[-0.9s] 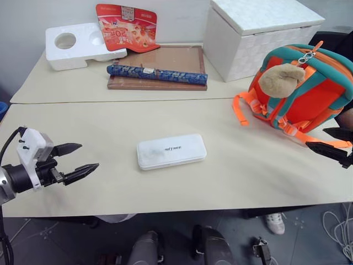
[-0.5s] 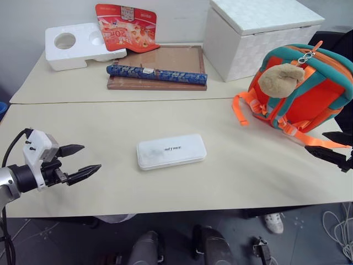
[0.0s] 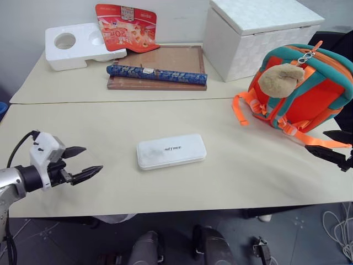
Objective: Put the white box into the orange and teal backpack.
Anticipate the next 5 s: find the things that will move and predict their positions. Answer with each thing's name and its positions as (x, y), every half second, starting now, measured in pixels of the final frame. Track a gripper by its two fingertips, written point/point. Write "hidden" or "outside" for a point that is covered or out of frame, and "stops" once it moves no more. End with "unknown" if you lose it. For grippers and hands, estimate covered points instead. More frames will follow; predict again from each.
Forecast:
white plastic box: (172, 151) (172, 151) (172, 151) (174, 150) (176, 150) (177, 147) (180, 144) (179, 117) (173, 91) (161, 76) (167, 59)
orange and teal backpack: (301, 89) (301, 89) (301, 89) (301, 89) (301, 89) (301, 89) (301, 89) (301, 89) (299, 85) (290, 90) (269, 115)
tan plush keychain: (280, 80) (280, 80) (280, 80) (280, 80) (280, 80) (280, 80) (280, 80) (280, 80) (278, 72) (257, 60) (245, 70)
left gripper: (87, 149)/(103, 166) (115, 160)/(118, 165) (134, 156)/(135, 158) (139, 153)/(140, 155) (144, 159)/(146, 159) (159, 154)/(163, 150) (163, 148)/(167, 144) (158, 126)/(161, 120) (150, 104)/(153, 97) (140, 91)/(142, 83) (140, 78)/(143, 70)
right gripper: (323, 132)/(304, 147) (250, 141)/(246, 145) (215, 145)/(214, 147) (213, 150)/(212, 152) (212, 149)/(212, 151) (211, 149)/(210, 151) (216, 148)/(215, 149) (287, 119)/(267, 124) (279, 86)/(261, 92) (257, 99)/(248, 99) (262, 131)/(257, 131)

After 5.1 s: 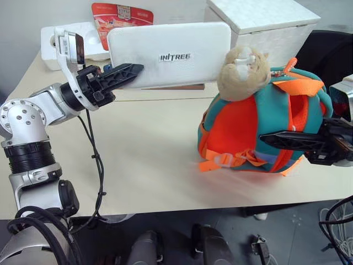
white plastic box: (169, 55) (188, 78) (177, 70) (188, 79) (186, 77) (204, 103) (238, 119) (255, 131) hidden hidden hidden
orange and teal backpack: (265, 121) (265, 127) (267, 129) (271, 124) (271, 125) (278, 128) (274, 134) (269, 131) (272, 132) (270, 132) (267, 131)
tan plush keychain: (243, 73) (281, 112) (243, 117) (251, 92) (249, 93) (257, 90) (254, 98) (240, 96) (244, 85) (227, 78) (206, 69)
left gripper: (141, 75)/(144, 67) (150, 96)/(154, 88) (147, 87)/(151, 80) (158, 93)/(163, 87) (156, 89)/(161, 83) (180, 105)/(184, 107) (215, 112)/(219, 123) (231, 115)/(233, 135) (210, 71)/(213, 103) (214, 71)/(219, 96) (204, 71)/(207, 86)
right gripper: (264, 138)/(259, 137) (252, 152)/(247, 154) (255, 155)/(251, 157) (271, 144)/(268, 143) (273, 144)/(270, 143) (274, 145)/(270, 144) (269, 156)/(265, 156) (259, 153)/(254, 153) (256, 152)/(252, 152) (258, 154)/(254, 154) (261, 154)/(256, 155)

